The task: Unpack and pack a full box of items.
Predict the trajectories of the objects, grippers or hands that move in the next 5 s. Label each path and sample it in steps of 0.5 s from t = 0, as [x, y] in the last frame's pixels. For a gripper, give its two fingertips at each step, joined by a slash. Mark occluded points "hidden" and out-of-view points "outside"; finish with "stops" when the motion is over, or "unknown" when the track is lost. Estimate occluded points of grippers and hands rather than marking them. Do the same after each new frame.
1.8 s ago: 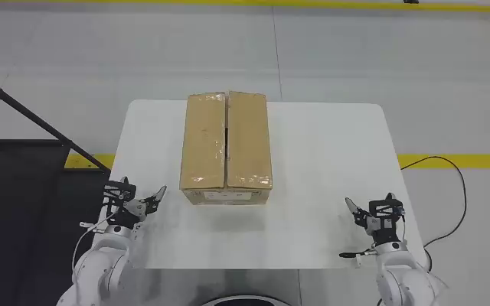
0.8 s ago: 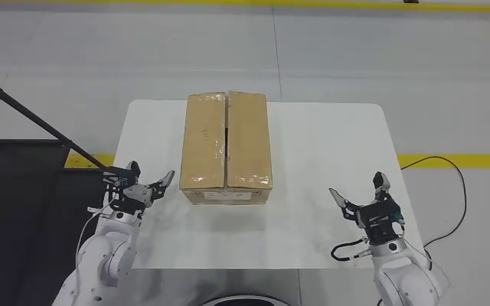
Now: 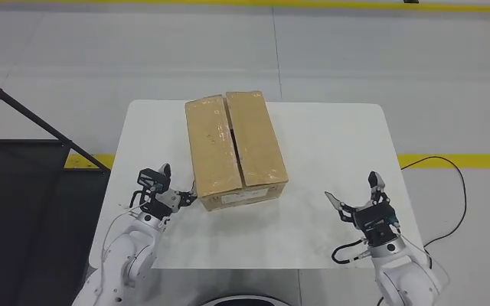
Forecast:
brown cardboard box: [236, 152] [243, 154] [247, 154] [249, 153] [251, 152] [251, 152] [251, 152] [251, 152] [250, 151] stops
robot's left gripper: [162, 164]/[204, 182] [186, 168]/[226, 194] [189, 175]/[226, 207] [201, 175]/[238, 204] [205, 172]/[243, 198] [133, 164]/[176, 176] [128, 163]/[171, 174] [123, 156]/[164, 160] [121, 159]/[161, 160] [122, 139]/[164, 142] [155, 119]/[192, 132]
robot's right gripper: [322, 194]/[375, 171] [323, 197]/[376, 173] [324, 198]/[377, 174] [323, 199]/[375, 175] [323, 201]/[374, 176] [308, 188]/[354, 155] [307, 176]/[348, 142] [313, 161]/[356, 133] [307, 149]/[349, 121] [315, 152]/[363, 125] [327, 170]/[381, 145]

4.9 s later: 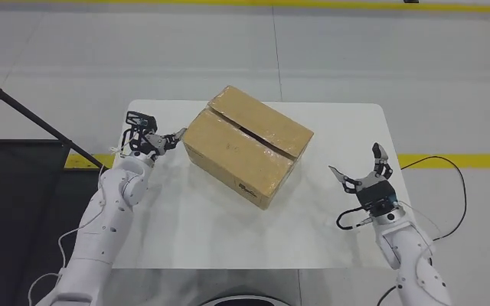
brown cardboard box: [247, 148] [252, 151] [257, 155] [261, 158] stops
robot's left gripper: [148, 119]/[187, 130] [169, 121]/[203, 141] [172, 137]/[207, 161] [183, 150]/[216, 180] [160, 132]/[200, 151] [177, 116]/[216, 135] [151, 115]/[197, 128] [126, 141]/[175, 148] [128, 159]/[176, 166] [141, 163]/[186, 178] [123, 166]/[169, 188]
robot's right gripper: [326, 168]/[379, 142] [325, 169]/[378, 143] [322, 168]/[374, 141] [321, 168]/[373, 140] [324, 170]/[376, 143] [337, 177]/[390, 154] [328, 171]/[380, 145] [324, 166]/[374, 139] [320, 166]/[369, 138] [321, 168]/[370, 138] [329, 162]/[361, 126]

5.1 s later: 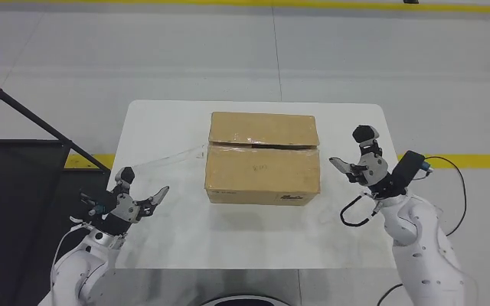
robot's left gripper: [122, 167]/[168, 189] [127, 163]/[170, 186] [126, 163]/[160, 180] [128, 162]/[159, 178] [132, 161]/[161, 177] [142, 160]/[169, 181] [174, 172]/[205, 203] [183, 178]/[212, 210] stops
robot's right gripper: [329, 161]/[361, 125] [324, 164]/[345, 131] [332, 171]/[328, 147] [327, 162]/[324, 149] [328, 159]/[315, 155] [349, 180]/[309, 171] [300, 232]/[288, 211] [313, 207]/[295, 188] [314, 186]/[295, 178] [316, 147]/[296, 161] [311, 123]/[295, 140]

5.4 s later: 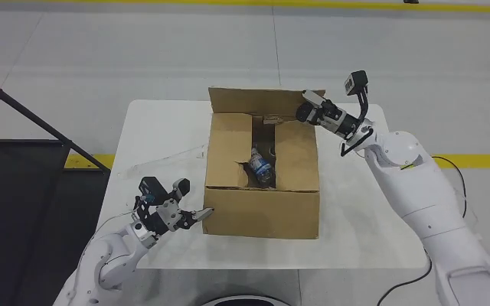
robot's left gripper: [183, 178]/[212, 210] [183, 178]/[212, 210] [183, 178]/[212, 210] [183, 178]/[213, 210] [174, 171]/[205, 201] [151, 161]/[184, 181] [146, 160]/[179, 179] [54, 145]/[121, 159] [38, 147]/[107, 157] stops
robot's right gripper: [304, 92]/[298, 111] [300, 90]/[295, 108] [285, 75]/[290, 100] [291, 65]/[295, 95] [274, 74]/[277, 97] [241, 122]/[258, 140] [229, 122]/[244, 140] [221, 111]/[233, 129] [205, 115]/[222, 131] [173, 112]/[198, 127] [167, 129]/[195, 141]

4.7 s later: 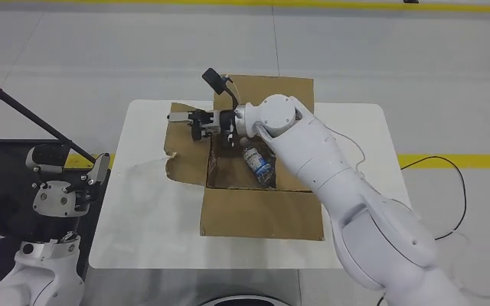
robot's left gripper: [38, 147]/[107, 157] [38, 147]/[107, 157] [38, 147]/[107, 157] [38, 147]/[107, 157] [56, 150]/[119, 160] [143, 132]/[187, 147] [209, 136]/[247, 152] [215, 140]/[251, 154] [258, 152]/[286, 148] [268, 159]/[297, 147] [279, 162]/[305, 148]
robot's right gripper: [169, 116]/[195, 131] [168, 132]/[197, 144] [168, 134]/[197, 146] [177, 119]/[195, 130] [200, 116]/[210, 119] [250, 154]/[246, 130] [305, 186]/[291, 149] [306, 186]/[292, 150] [326, 191]/[312, 153] [333, 197]/[317, 158] [336, 198]/[320, 158]

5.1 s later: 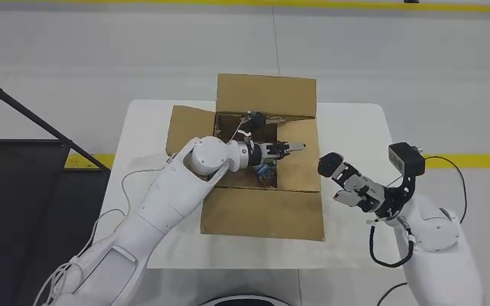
brown cardboard box: [264, 158] [264, 158] [264, 158] [264, 158] [264, 158] [264, 158] [264, 158] [263, 157] [260, 157] [252, 156] [246, 156]
clear water bottle with blue label: [260, 162] [260, 162] [260, 162] hidden hidden [260, 162] [260, 162] [258, 162] [256, 161] [248, 160] [243, 160]
metal ring: hidden hidden [276, 151] hidden hidden hidden [276, 151] [275, 151] [274, 151] [267, 150] [262, 149]
shiny metal flange: hidden hidden [282, 170] [282, 170] [282, 170] [282, 170] [282, 170] [281, 170] [279, 169] [272, 168] [266, 168]
robot's left gripper: [279, 160]/[304, 145] [290, 149]/[314, 134] [321, 136]/[349, 121] [330, 145]/[366, 134] [330, 149]/[370, 139] [327, 121]/[365, 108] [271, 110]/[295, 97] [217, 116]/[226, 108] [191, 118]/[186, 114] stops
robot's right gripper: [337, 198]/[320, 158] [348, 195]/[334, 154] [386, 203]/[375, 162] [396, 209]/[382, 169] [396, 204]/[385, 165] [383, 183]/[374, 158] [355, 156]/[352, 142] [338, 149]/[339, 147] [322, 149]/[326, 151] [304, 148]/[310, 149] [303, 136]/[314, 132]

